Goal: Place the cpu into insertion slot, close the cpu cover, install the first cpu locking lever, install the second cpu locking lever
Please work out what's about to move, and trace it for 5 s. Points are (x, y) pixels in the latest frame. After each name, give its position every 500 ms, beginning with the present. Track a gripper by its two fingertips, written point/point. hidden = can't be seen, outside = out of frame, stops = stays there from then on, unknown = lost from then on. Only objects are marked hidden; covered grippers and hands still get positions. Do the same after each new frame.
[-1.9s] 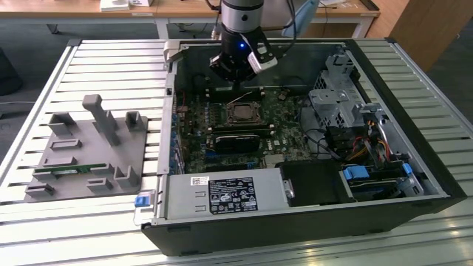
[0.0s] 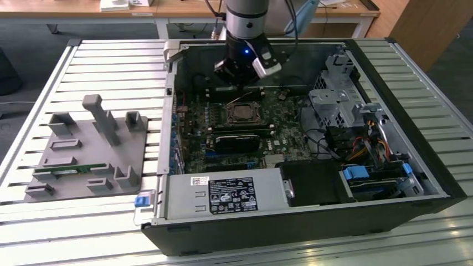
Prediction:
gripper: (238, 99)/(238, 99) (239, 100)/(239, 100) (240, 101)/(239, 101) (241, 102)/(241, 102) (242, 102)/(242, 102) (243, 102)/(243, 102) stops

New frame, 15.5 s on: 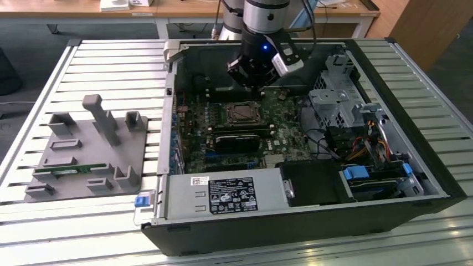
gripper: (252, 102)/(252, 102) (252, 100)/(252, 100) (253, 101)/(252, 101) (253, 105)/(253, 105) (254, 109)/(254, 109) (255, 112)/(254, 112) (254, 112)/(254, 112) (254, 114)/(254, 114) (251, 116)/(251, 116) (247, 118)/(247, 118) (245, 120)/(245, 120)

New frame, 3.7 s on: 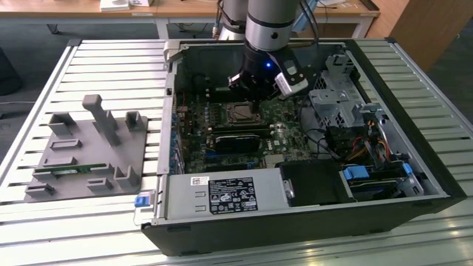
gripper: (253, 115)/(253, 115) (249, 117)/(249, 117) (247, 119)/(246, 119) (244, 120)/(244, 120) (242, 122)/(241, 122) (241, 124)/(240, 124) (240, 123)/(240, 123) (239, 123)/(239, 123) (237, 123)/(237, 123) (237, 125)/(237, 125) (236, 127)/(235, 127)

